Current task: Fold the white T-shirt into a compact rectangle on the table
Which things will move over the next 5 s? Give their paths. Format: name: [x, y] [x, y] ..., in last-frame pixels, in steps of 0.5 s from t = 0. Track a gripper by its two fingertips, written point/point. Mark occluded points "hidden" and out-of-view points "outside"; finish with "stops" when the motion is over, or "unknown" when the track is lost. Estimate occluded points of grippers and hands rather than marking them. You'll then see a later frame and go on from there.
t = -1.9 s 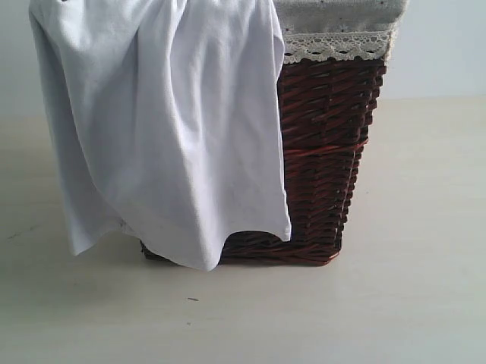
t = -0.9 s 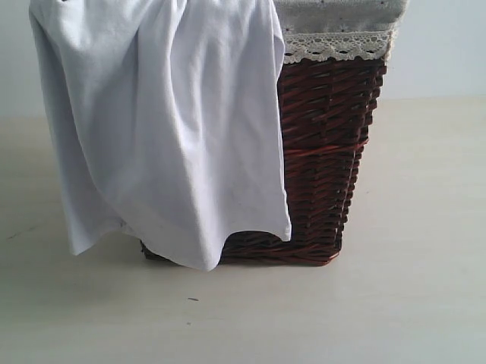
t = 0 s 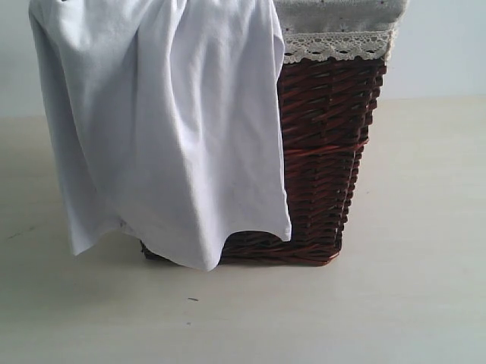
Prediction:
white T-shirt: [166, 118] [172, 118] [167, 115] [169, 114] [149, 86] [153, 58] [195, 50] [42, 133] [84, 158] [144, 190] [168, 177]
brown wicker basket: [237, 123] [237, 123] [237, 123] [237, 123] [237, 123] [234, 124] [220, 129] [220, 129] [220, 129] [220, 129] [222, 119]
robot's left gripper: outside [67, 100]/[79, 105] [49, 100]/[107, 118] [95, 137]/[104, 139] [87, 45]/[89, 46] outside outside outside outside outside [126, 108]/[127, 108]

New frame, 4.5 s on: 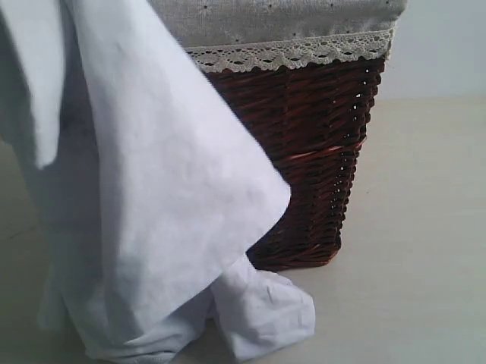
white T-shirt: [144, 190] [168, 177] [192, 164] [264, 171] [348, 179] [336, 200] [267, 248] [256, 268] [242, 283] [235, 290] [235, 290]
brown wicker basket: [220, 129] [222, 119] [223, 110] stops
robot's left gripper: outside [126, 108]/[127, 108] [174, 13]/[176, 12] outside outside [278, 20]/[280, 20] [166, 129]/[169, 130] [89, 125]/[106, 145] outside outside outside

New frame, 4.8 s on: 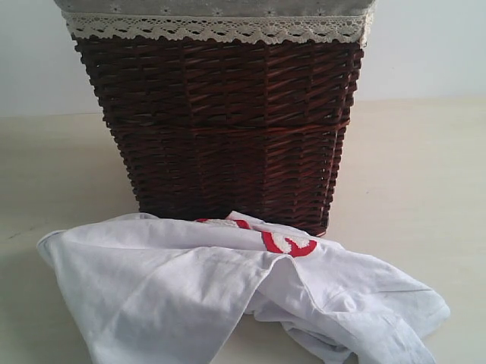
brown wicker basket: [224, 106] [224, 106] [224, 106] [224, 106] [224, 106] [224, 106] [224, 106] [224, 106] [224, 106] [224, 106] [228, 97]
robot's right gripper: outside outside outside outside outside [446, 266]/outside [428, 149]/[469, 156] [427, 259]/[452, 231] [401, 225]/[403, 222] [299, 169]/[300, 168] [282, 134]/[282, 134]

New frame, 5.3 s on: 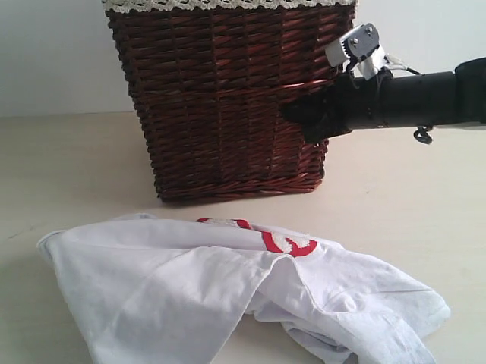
white T-shirt: [235, 290] [235, 290] [235, 290] [232, 291] [219, 292] [213, 294] [213, 298] [215, 299] [251, 288] [285, 277] [292, 275]
brown wicker basket: [234, 85] [228, 84] [222, 83] stops
robot's right gripper: [280, 112]/[280, 111] [268, 109]/[269, 109] [361, 349]/[349, 296] [353, 344]/[352, 341] [337, 336]/[336, 333] outside [360, 328]/[355, 259] [333, 284]/[340, 259] [362, 159]/[362, 158] [421, 154]/[434, 129] [373, 250]/[377, 224]

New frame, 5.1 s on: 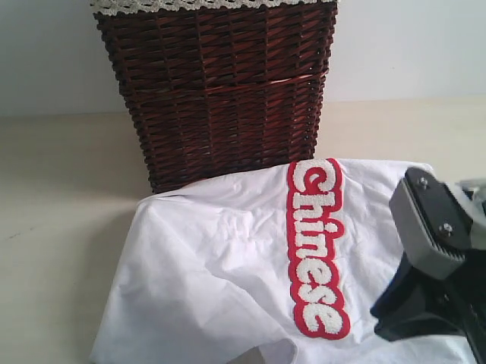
white T-shirt: [292, 275] [292, 275] [292, 275] [292, 282] stops
robot's right gripper: [382, 339]/[378, 324] outside outside outside outside outside outside outside outside outside outside

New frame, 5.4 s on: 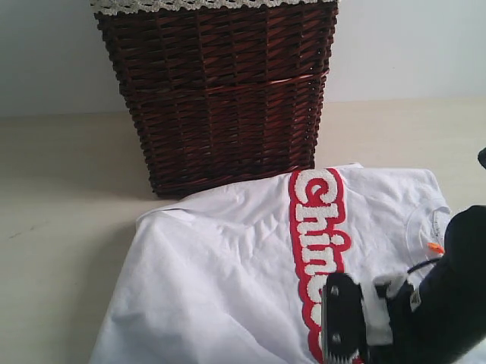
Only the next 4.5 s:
white T-shirt: [292, 284] [317, 306] [323, 311] [323, 311] [323, 311] [323, 311] [323, 311] [330, 303] [337, 299] [338, 299]
robot's right gripper: outside outside outside/[388, 321] [418, 160]/[440, 148] [389, 212]/[402, 196] [390, 181]/[390, 181] [382, 206]/[385, 195] [395, 169]/[395, 168] [400, 155]/[427, 128] [410, 150]/[411, 149]

